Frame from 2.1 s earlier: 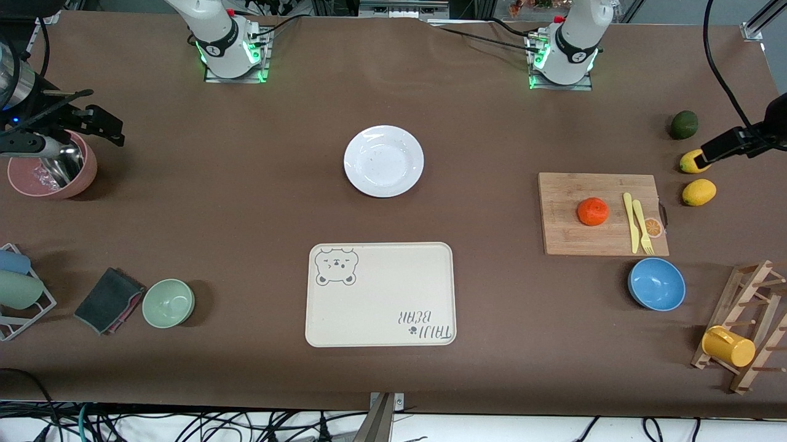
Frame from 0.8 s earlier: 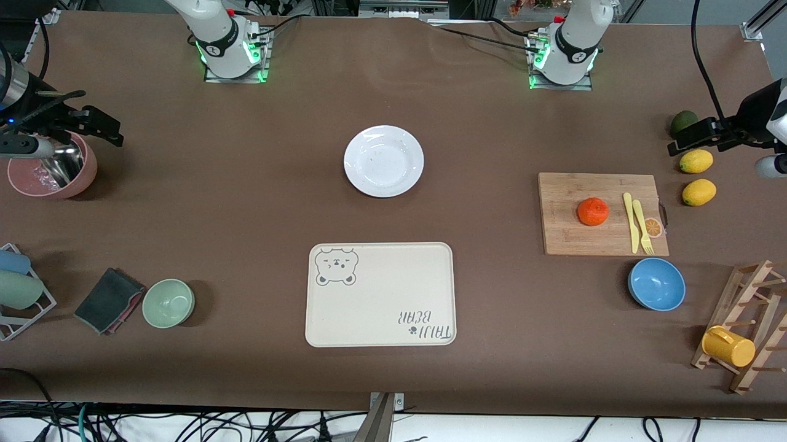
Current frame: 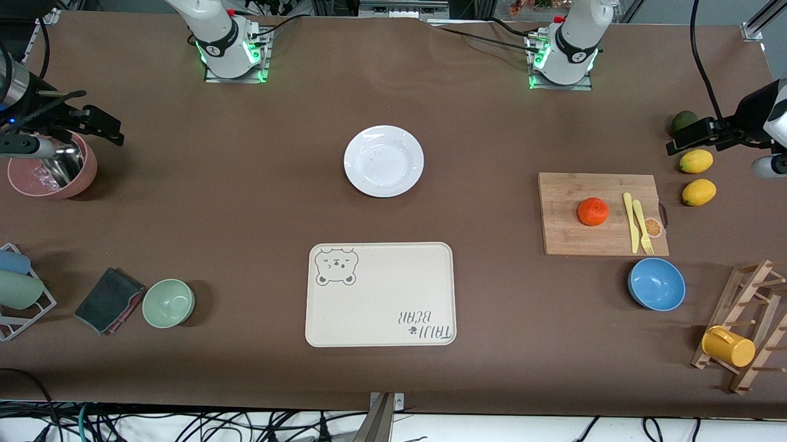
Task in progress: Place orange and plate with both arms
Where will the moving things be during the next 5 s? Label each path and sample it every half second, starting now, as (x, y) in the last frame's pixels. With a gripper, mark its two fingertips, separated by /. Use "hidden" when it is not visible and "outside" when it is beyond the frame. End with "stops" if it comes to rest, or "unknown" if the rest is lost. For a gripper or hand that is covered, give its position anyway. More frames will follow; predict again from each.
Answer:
robot's left gripper: (669, 150)/(714, 146) (669, 150)/(713, 146) (669, 150)/(713, 146) (668, 150)/(712, 146) (644, 185)/(683, 180) (616, 211)/(652, 205) (594, 229)/(626, 224) (579, 223)/(610, 219) (592, 222)/(623, 219) (588, 220)/(618, 217) (586, 222)/(616, 219)

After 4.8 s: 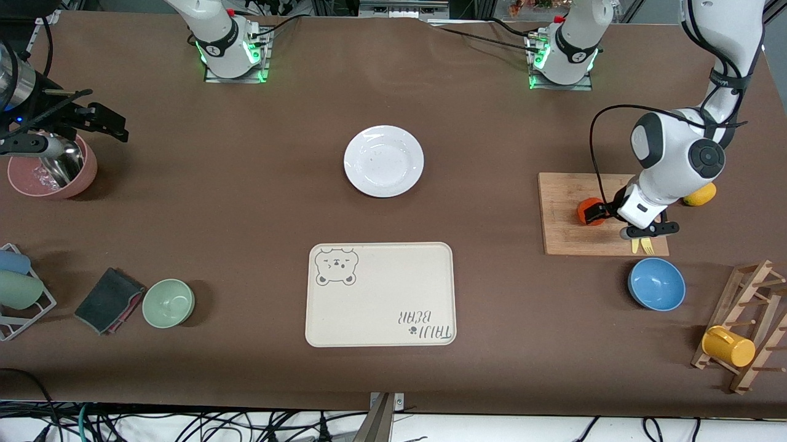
orange: (593, 211) (592, 211) (591, 211) (589, 212) (587, 220) (572, 228) (521, 226) (466, 196) hidden hidden hidden
robot's left gripper: (587, 221)/(618, 218) (582, 222)/(612, 219) (574, 220)/(603, 218) (577, 221)/(599, 219) (573, 229)/(595, 228) (567, 237)/(590, 237) (505, 234)/(529, 235) (454, 208)/(478, 211) (413, 169)/(437, 174) (385, 142)/(408, 147) (375, 159)/(397, 162)

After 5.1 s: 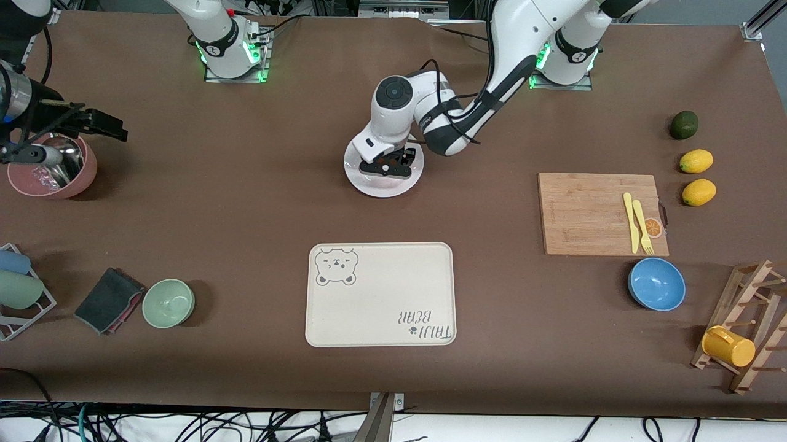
robot's left gripper: (374, 163)/(396, 166) (369, 166)/(400, 169) (390, 198)/(425, 197) (501, 230)/(540, 223) (609, 204)/(652, 189) (658, 161)/(700, 145) (670, 161)/(711, 143) (682, 160)/(722, 142) stops
robot's right gripper: (79, 134)/(123, 136) (91, 141)/(134, 143) (144, 138)/(179, 137) (214, 148)/(237, 147) (286, 160)/(307, 156) (318, 176)/(335, 168) (338, 173)/(354, 163) (345, 176)/(356, 169) (351, 175)/(358, 171) (356, 172)/(359, 170) (357, 173)/(359, 172)

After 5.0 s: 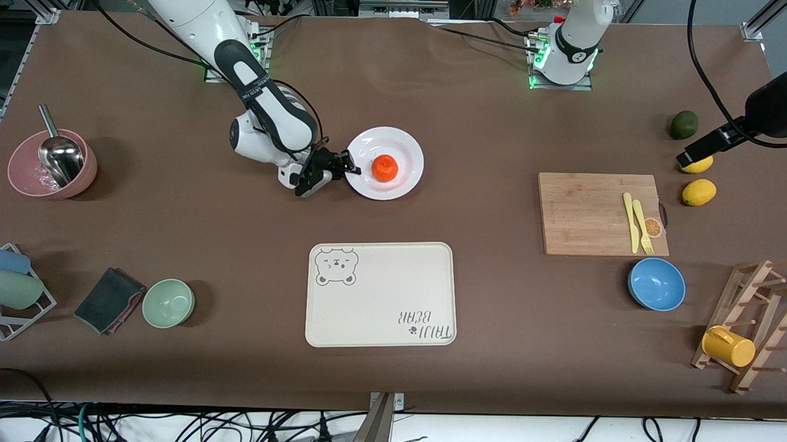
orange: (384, 168) (387, 192) (382, 236) (384, 274) (395, 286) stops
white plate: (384, 163) (387, 186) (383, 230) (385, 267) (396, 279) stops
robot's left gripper: (680, 161)/(721, 142) (680, 161)/(720, 143) (680, 161)/(721, 143) (680, 161)/(721, 143) (679, 161)/(720, 143) (679, 161)/(720, 143) (687, 161)/(727, 143) (697, 159)/(738, 143) (694, 159)/(735, 144) (685, 161)/(726, 146) (668, 162)/(714, 153)
robot's right gripper: (358, 172)/(359, 171) (359, 193)/(360, 192) (346, 231)/(348, 230) (354, 276)/(356, 276) (368, 283)/(369, 282) (343, 283)/(363, 275) (242, 276)/(276, 261) (102, 238)/(150, 229) (65, 178)/(111, 172) (28, 148)/(77, 144) (57, 144)/(105, 140)

